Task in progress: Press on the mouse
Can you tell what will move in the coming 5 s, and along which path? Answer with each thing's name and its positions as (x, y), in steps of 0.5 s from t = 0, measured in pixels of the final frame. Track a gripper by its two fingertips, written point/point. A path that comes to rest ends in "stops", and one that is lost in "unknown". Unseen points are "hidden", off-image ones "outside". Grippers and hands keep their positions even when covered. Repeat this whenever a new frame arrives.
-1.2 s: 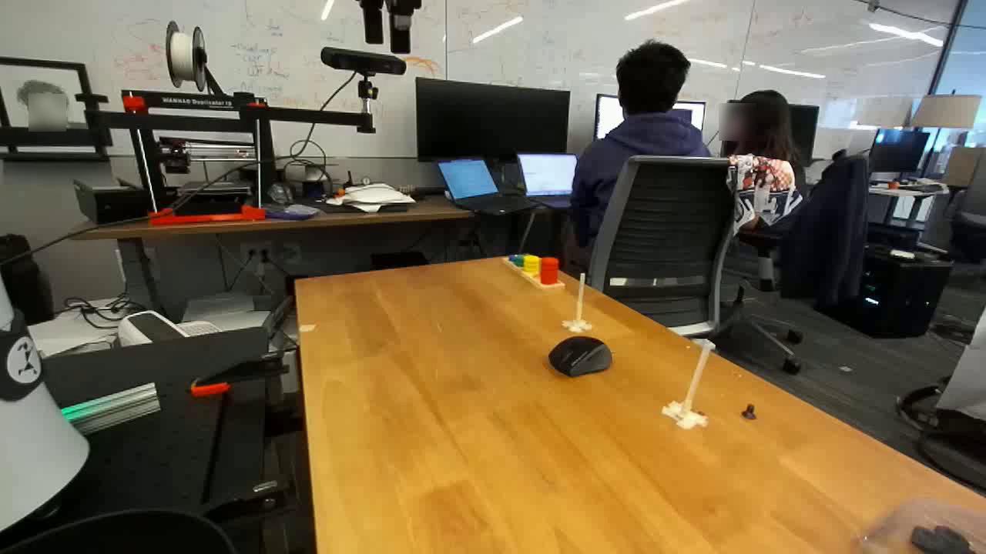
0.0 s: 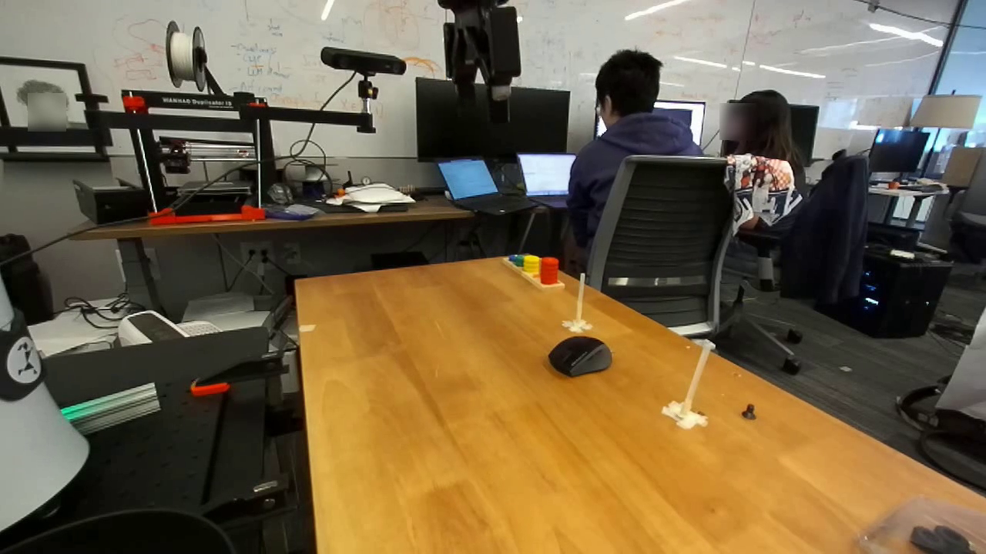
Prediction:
gripper: (500, 125)/(471, 119) (535, 183)/(513, 173) (548, 226)/(543, 223) (566, 259)/(566, 259) (569, 293)/(569, 293) (565, 320)/(565, 320) (568, 344)/(567, 343) (567, 349)/(567, 349) (567, 363)/(567, 362) (566, 357)/(566, 356) (564, 286)/(564, 285)

